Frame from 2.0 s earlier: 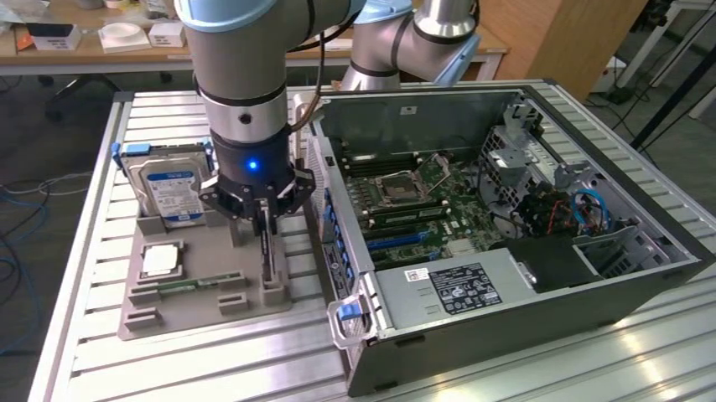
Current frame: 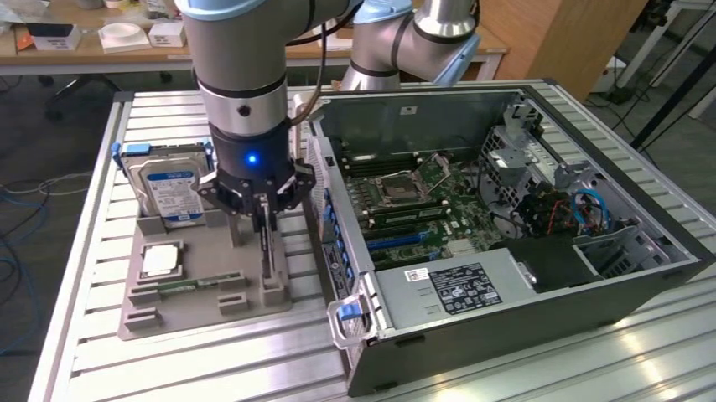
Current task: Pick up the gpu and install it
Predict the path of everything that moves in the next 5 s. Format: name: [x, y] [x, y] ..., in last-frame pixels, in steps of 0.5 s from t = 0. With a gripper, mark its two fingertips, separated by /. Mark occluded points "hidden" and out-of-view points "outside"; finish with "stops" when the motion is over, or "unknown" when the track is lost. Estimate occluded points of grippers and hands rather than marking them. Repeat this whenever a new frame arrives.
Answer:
graphics card: [266, 236] [266, 234] [266, 232] [265, 229] [265, 226] [265, 223] [264, 222] [264, 218] [263, 213] [263, 207] [262, 200]
gripper: [272, 228]/[259, 229] [272, 226]/[259, 228] [271, 225]/[258, 226] [271, 222]/[258, 223] [271, 219]/[258, 220] [271, 217]/[257, 218] [270, 215]/[257, 216] [270, 212]/[257, 213] [270, 208]/[256, 210] [269, 203]/[256, 204] [269, 195]/[255, 197]

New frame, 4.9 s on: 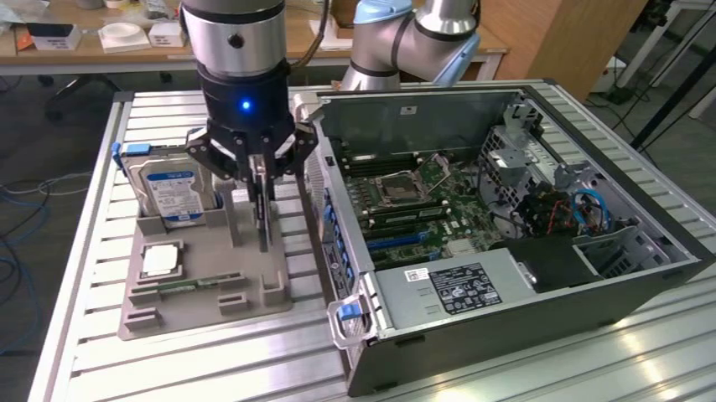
graphics card: [262, 202] [261, 191] [259, 179] [258, 167] [256, 153] [259, 146] [263, 139] [267, 133] [271, 126] [288, 125] [305, 124]
gripper: [269, 197]/[255, 198] [268, 188]/[254, 189] [267, 176]/[252, 177] [266, 162]/[251, 163] [265, 149]/[249, 150] [264, 134]/[247, 135] [263, 123]/[246, 124] [265, 123]/[248, 124] [279, 122]/[262, 123] [294, 121]/[278, 122] [309, 120]/[293, 121]

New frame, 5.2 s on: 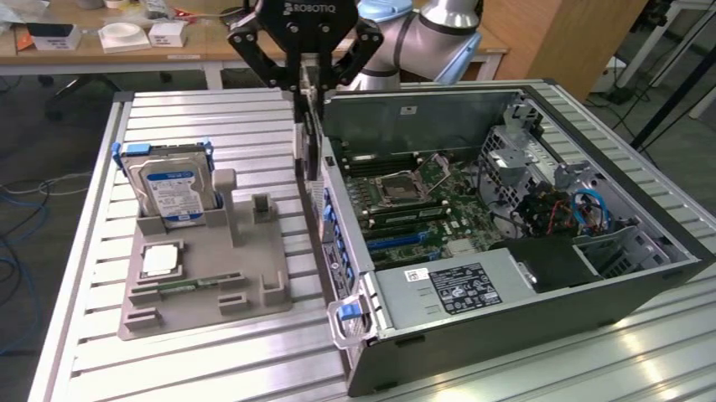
graphics card: [312, 124] [328, 123] [344, 121] [360, 120] [374, 120] [388, 119] [402, 118] [413, 118] [425, 117] [435, 117] [442, 116]
gripper: [316, 119]/[300, 120] [332, 118]/[316, 119] [347, 117]/[332, 118] [363, 116]/[348, 117] [379, 115]/[365, 115] [393, 114]/[379, 114] [407, 113]/[393, 113] [420, 112]/[406, 112] [432, 111]/[418, 112] [445, 110]/[432, 111] [451, 110]/[438, 110]

